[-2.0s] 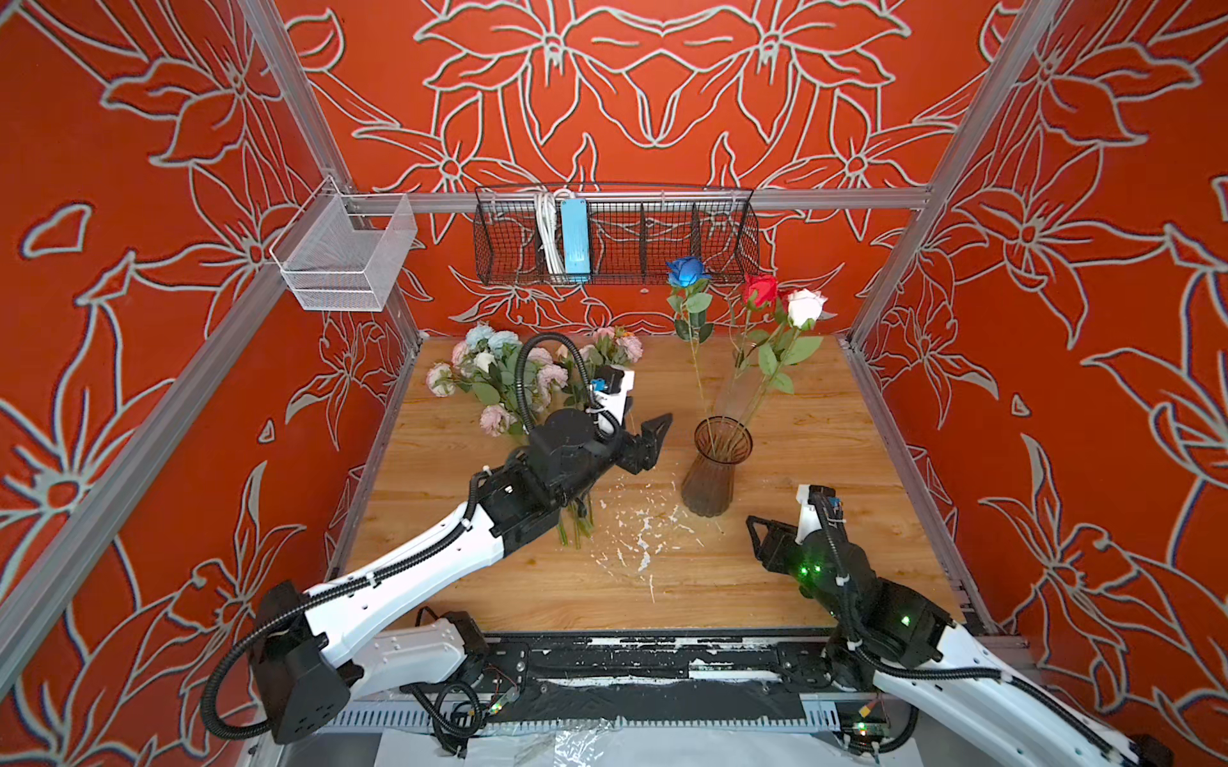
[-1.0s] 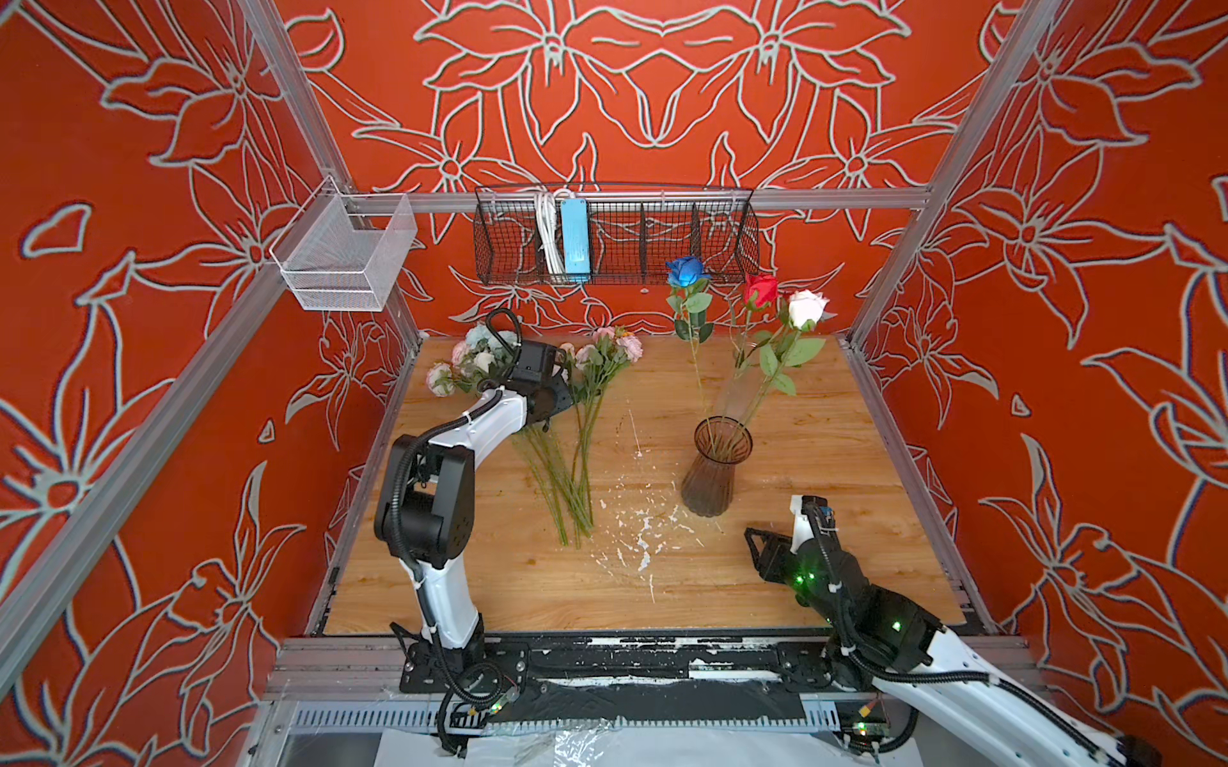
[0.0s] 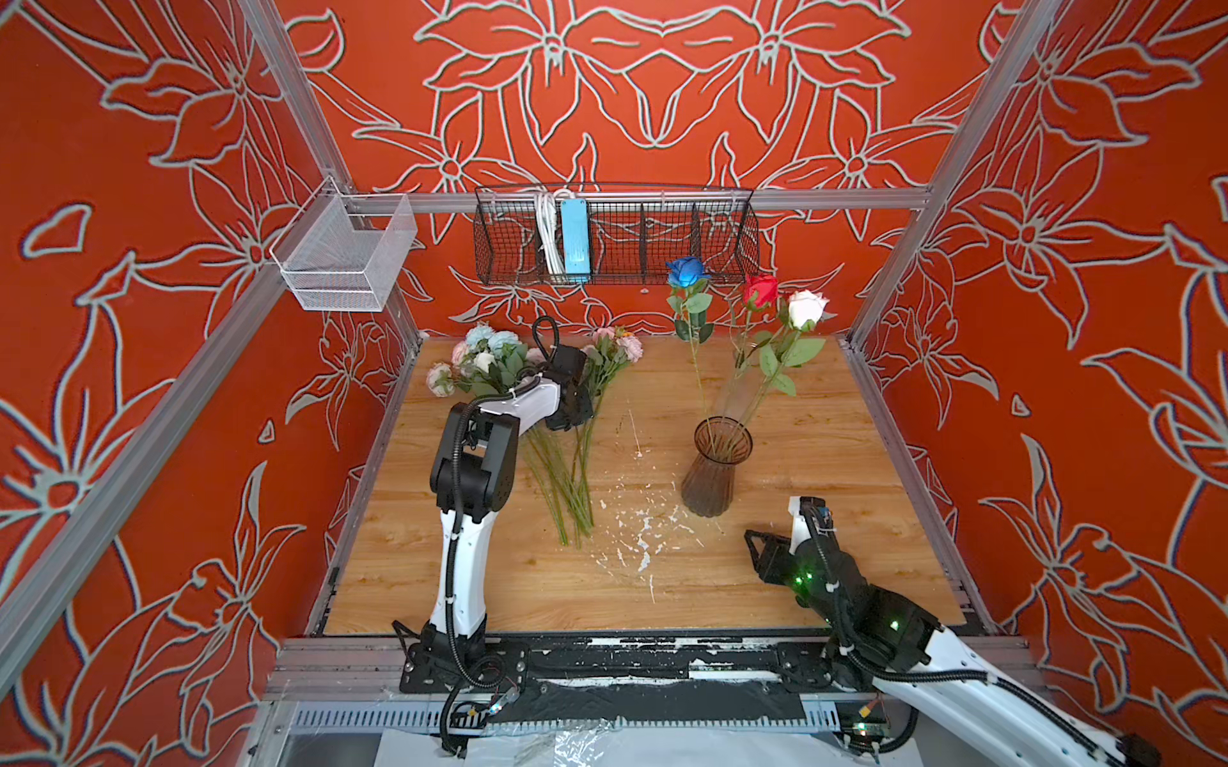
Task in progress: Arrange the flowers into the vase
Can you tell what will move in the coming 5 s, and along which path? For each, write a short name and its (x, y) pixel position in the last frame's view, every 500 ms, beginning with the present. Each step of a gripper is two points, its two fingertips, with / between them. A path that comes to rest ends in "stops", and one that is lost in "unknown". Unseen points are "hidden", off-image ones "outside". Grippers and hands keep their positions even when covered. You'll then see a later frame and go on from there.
cream rose: (574, 414) (581, 378) (591, 403) (626, 374) (645, 408) (670, 422) (670, 420) (681, 408) (777, 316) (844, 259) (739, 353)
robot's left gripper: (576, 418)/(577, 417) (585, 375)/(586, 375) (595, 410)/(596, 410) (631, 385)/(632, 386) (646, 425)/(647, 425) (668, 446)/(669, 446) (669, 447)/(670, 448) (660, 439)/(679, 453) (615, 416)/(646, 429) stops
robot's right gripper: (747, 533)/(763, 536) (754, 530)/(772, 534) (765, 527)/(783, 529) (784, 497)/(802, 498) (745, 466)/(761, 462) (684, 425)/(700, 418) (665, 421)/(670, 418) (666, 420)/(668, 419) (740, 341)/(742, 340) (798, 296)/(802, 295) (731, 374)/(742, 371)

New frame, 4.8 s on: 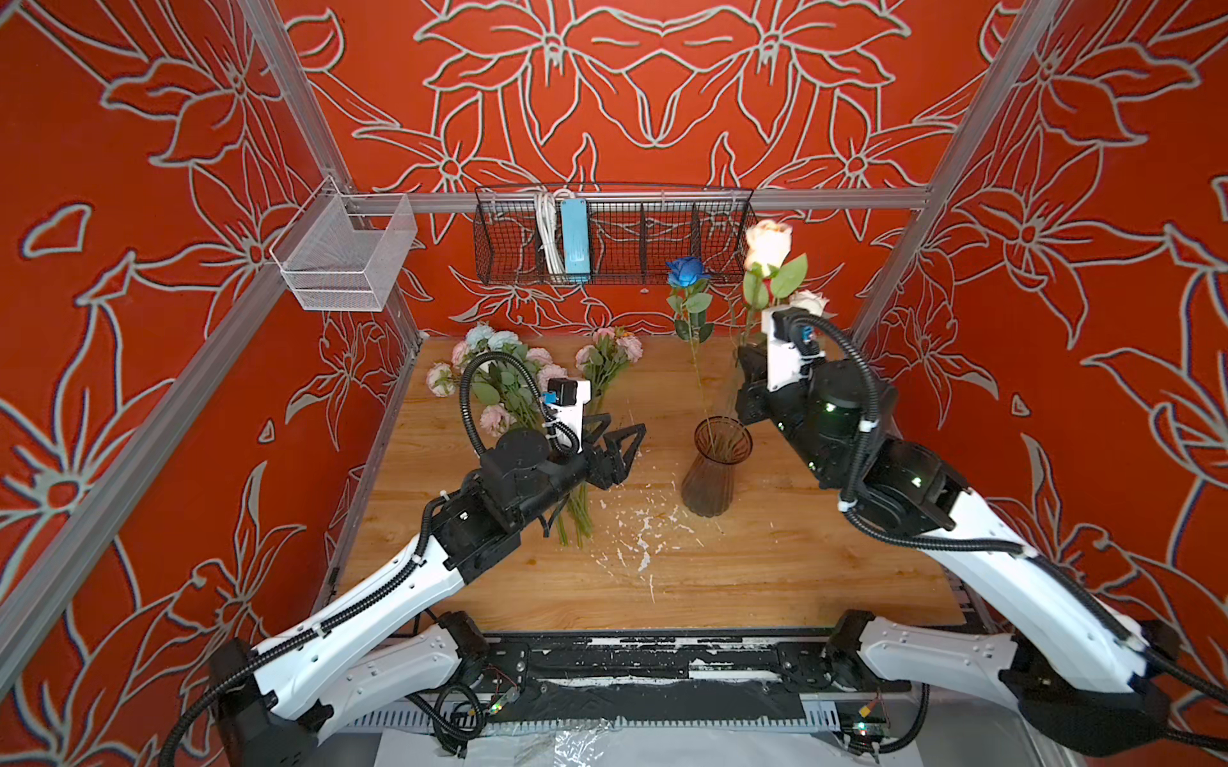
cream rose: (750, 345) (723, 366) (712, 374) stops
pink double peony stem: (558, 422) (558, 422) (558, 422) (558, 422) (558, 422) (558, 422) (561, 398) (564, 366) (587, 351) (622, 368) (640, 377)
robot's left gripper: (612, 418)/(644, 429) (611, 417)/(644, 428) (602, 420)/(639, 426) (567, 409)/(590, 402) (551, 423)/(565, 417) (550, 435)/(557, 433) (558, 414)/(560, 413) (568, 398)/(569, 398) (602, 396)/(604, 396) (632, 412)/(633, 413) (647, 421)/(648, 421)
robot's right gripper: (741, 351)/(744, 350) (740, 374)/(762, 369) (766, 405)/(789, 401) (786, 481)/(805, 482) (777, 497)/(794, 499) (780, 499)/(797, 501) (779, 499)/(795, 501) (778, 493)/(795, 495) (762, 482)/(778, 481) (707, 463)/(721, 456) (648, 462)/(664, 451)

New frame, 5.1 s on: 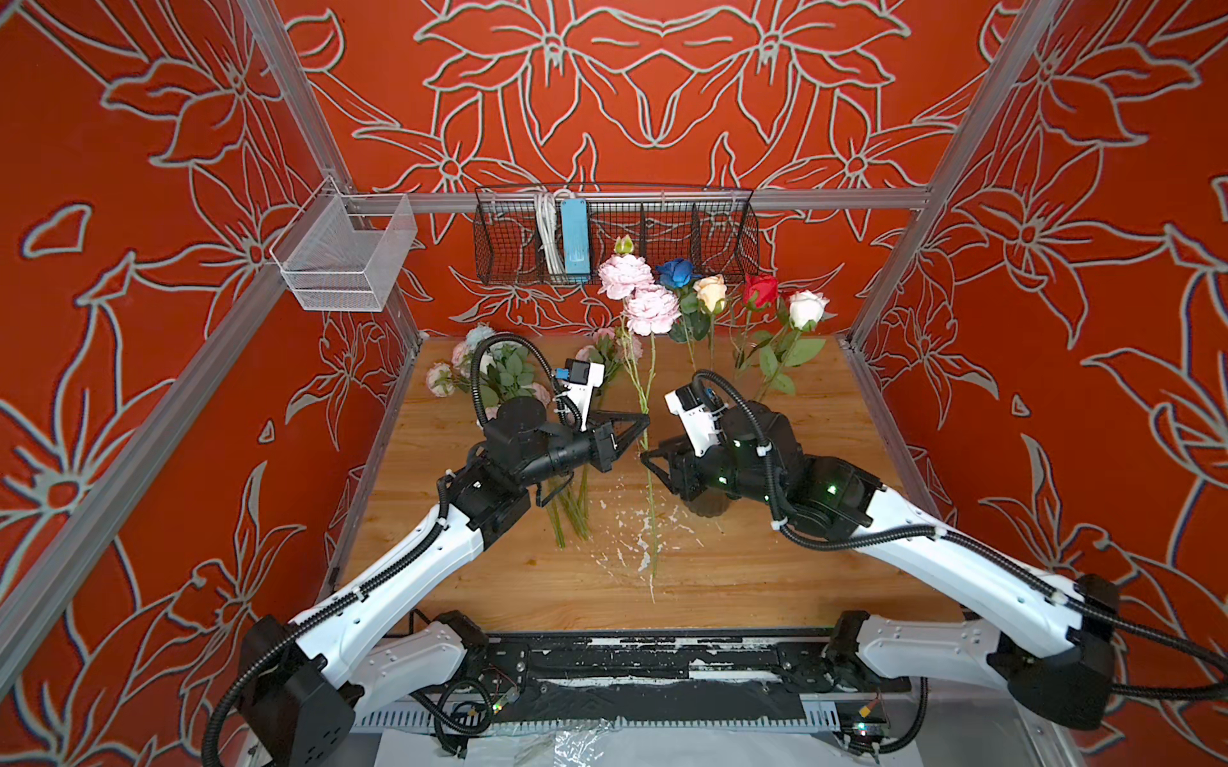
pink double peony stem: (643, 378) (659, 364) (737, 317) (807, 289) (797, 286) (765, 332) (766, 367) (774, 373) stops
robot's left gripper: (647, 421)/(649, 421) (640, 414)/(656, 421) (582, 399)/(616, 402) (550, 401)/(591, 392) (547, 403)/(587, 391) (551, 405)/(591, 392) (553, 405)/(592, 393) (553, 408)/(592, 394) (563, 409)/(598, 397) (556, 421)/(569, 413) (535, 438)/(548, 431)
robot's right gripper: (642, 459)/(658, 448) (643, 451)/(645, 450) (715, 415)/(717, 414) (764, 396)/(768, 395) (752, 359)/(755, 358) (734, 398)/(744, 396) (730, 408)/(745, 407) (730, 410)/(752, 406) (736, 429)/(758, 423) (768, 470)/(778, 468) (778, 478)/(786, 477)

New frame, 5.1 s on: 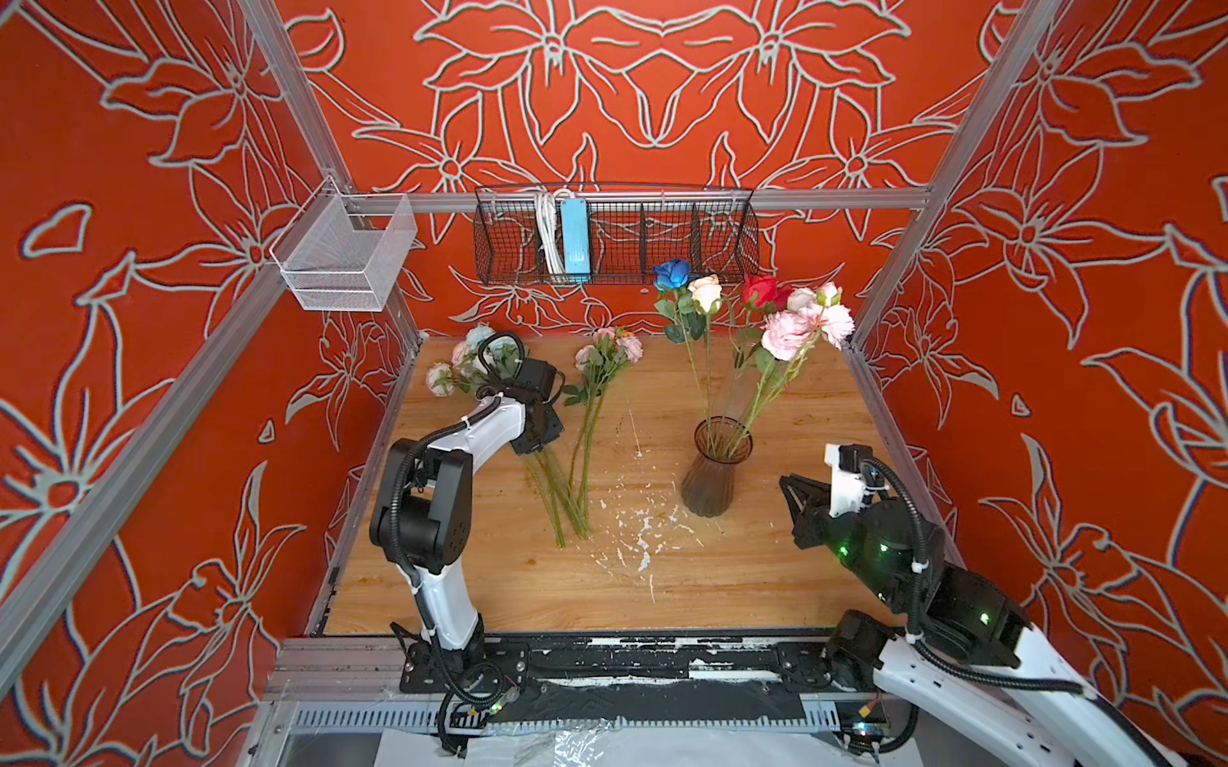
leafy pink peony stem: (499, 422) (499, 422) (499, 422) (499, 422) (501, 418) (509, 402) (518, 387) (508, 405) (505, 436) (509, 454) (510, 456)
pale blue flower stem: (518, 407) (518, 407) (518, 407) (518, 407) (520, 407) (515, 415) (510, 424) (504, 444) (501, 453) stops
small pink flower stem: (530, 456) (533, 454) (533, 454) (533, 454) (531, 454) (538, 441) (544, 428) (537, 453) (532, 463) (545, 466) (549, 466)
robot's left gripper: (534, 441)/(546, 434) (542, 439)/(543, 438) (547, 419)/(549, 419) (542, 440)/(553, 435) (544, 440)/(545, 439) (557, 414)/(558, 413) (558, 406)/(560, 406) (542, 428)/(543, 427) (514, 450)/(539, 436) (517, 462)/(538, 444) (515, 479)/(525, 458)
robot's right gripper: (781, 479)/(789, 478) (789, 482)/(797, 481) (787, 482)/(795, 481) (785, 481)/(796, 479) (787, 481)/(798, 479) (784, 481)/(795, 479) (787, 479)/(798, 477) (804, 482)/(815, 481) (822, 493)/(833, 491) stops

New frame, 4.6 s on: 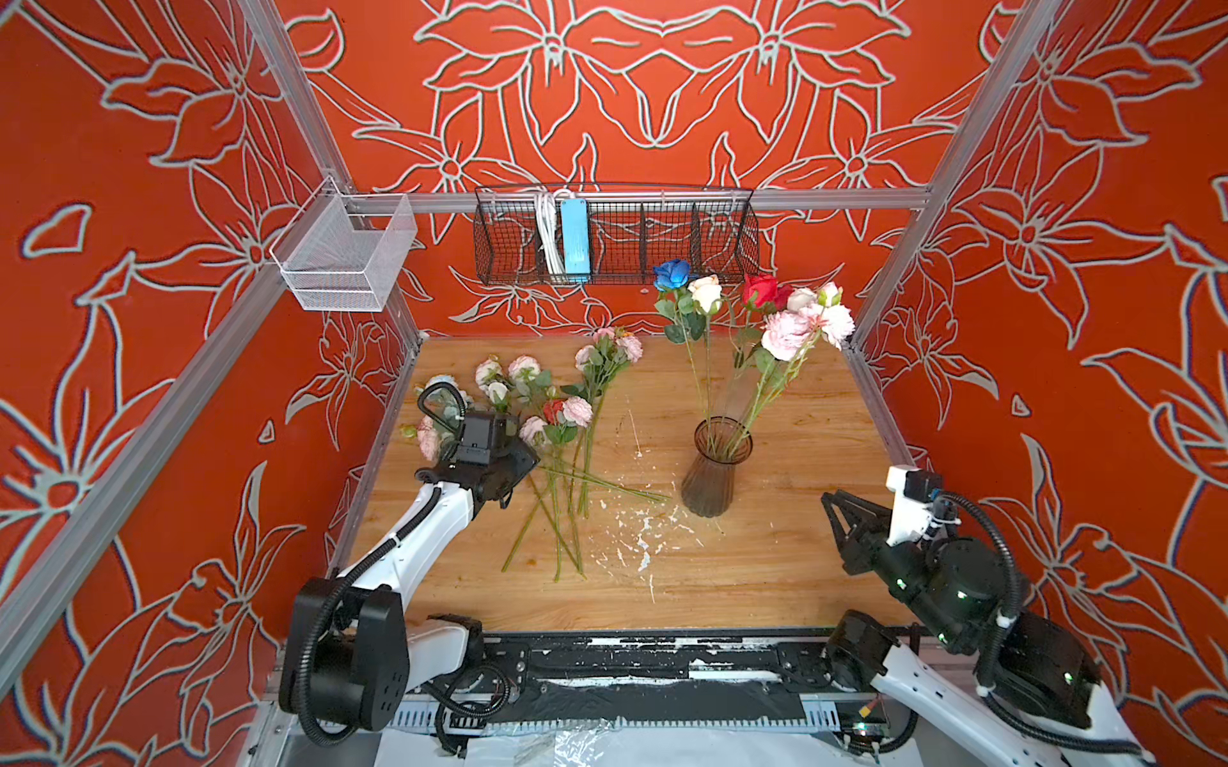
leafy pink peony stem: (510, 456) (510, 456) (510, 456) (510, 456) (504, 443) (498, 403) (543, 299) (618, 198) (711, 239) (743, 330) (727, 326)
robot's left gripper: (515, 472)/(534, 452) (514, 476)/(522, 458) (511, 457)/(515, 447) (512, 460)/(516, 450) (511, 445)/(512, 443) (508, 406)/(509, 404) (570, 334)/(572, 334) (654, 268)/(657, 269) (710, 308)/(713, 310) (714, 360)/(736, 377) (691, 374)/(717, 395)
robot's right gripper: (822, 495)/(834, 494) (824, 497)/(836, 495) (831, 502)/(842, 501) (831, 503)/(842, 501) (829, 502)/(840, 500) (830, 500)/(841, 499) (827, 499)/(839, 499) (820, 496)/(831, 497) (822, 496)/(834, 497) (806, 494)/(822, 495) (795, 496)/(814, 497)

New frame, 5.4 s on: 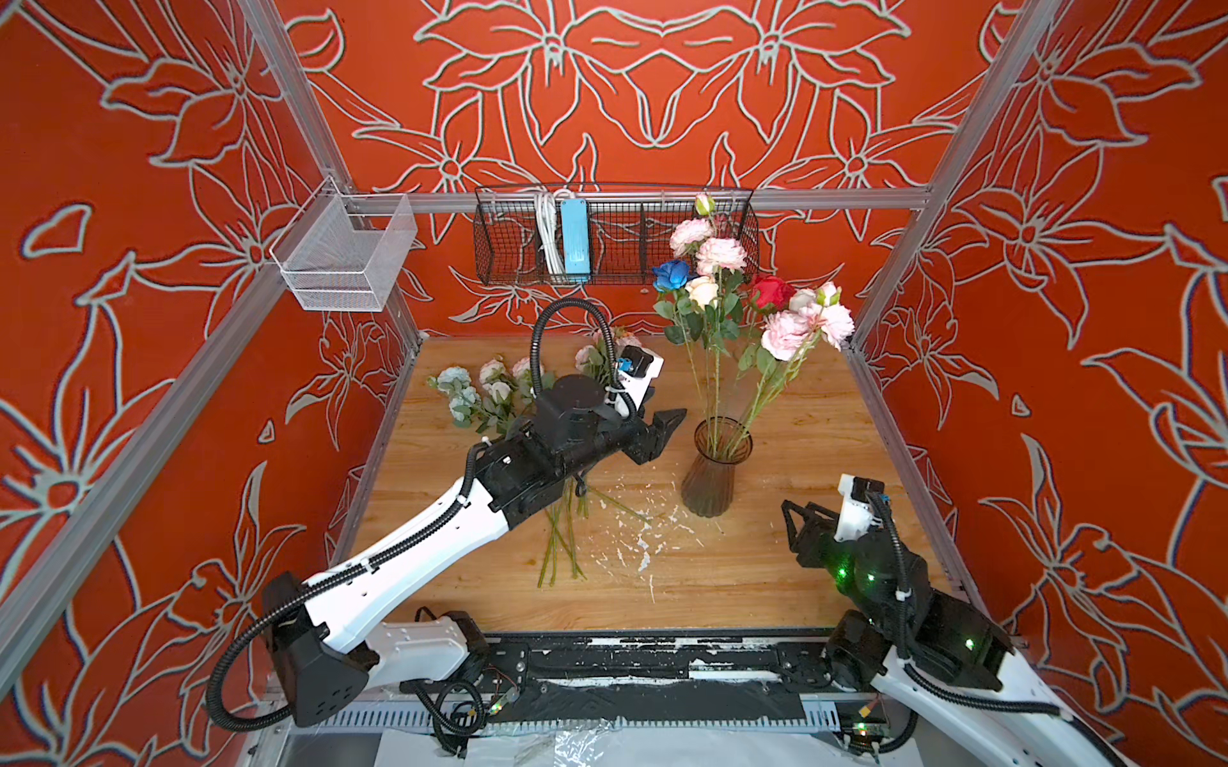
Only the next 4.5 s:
cream rose: (706, 372) (706, 372) (706, 372) (706, 372) (706, 368) (708, 351) (712, 342) (712, 340) (712, 338) (711, 327)
pink double peony stem: (775, 374) (775, 374) (775, 374) (775, 374) (773, 372) (767, 360) (763, 354) (763, 354) (762, 353) (757, 339)
leafy pink peony stem: (714, 322) (714, 322) (714, 322) (714, 322) (714, 318) (722, 307) (731, 300) (732, 299) (733, 298) (734, 288)
dark ribbed glass vase: (714, 466) (714, 466) (714, 466) (714, 466) (714, 462) (704, 446) (698, 434) (696, 432) (695, 430) (689, 414)
blue rose: (691, 357) (691, 357) (691, 357) (691, 356) (691, 353) (695, 335) (703, 325) (704, 323) (706, 321) (707, 310)
red rose: (746, 370) (746, 370) (746, 370) (746, 370) (746, 366) (746, 356) (746, 350) (746, 349) (746, 347) (743, 334)
white rose: (767, 372) (767, 372) (767, 372) (767, 372) (767, 368) (766, 361) (767, 358) (767, 358) (767, 357) (762, 345)
robot's left gripper: (657, 392)/(685, 414) (607, 404)/(645, 424) (571, 399)/(617, 408) (558, 394)/(604, 400) (557, 393)/(603, 399) stops
robot's right gripper: (784, 503)/(806, 506) (766, 518)/(788, 522) (736, 533)/(754, 542) (719, 522)/(736, 531) (717, 506)/(735, 513) (699, 488)/(718, 494) (690, 482)/(710, 487) (699, 492)/(712, 500) (703, 479)/(715, 488) (695, 461)/(708, 470)

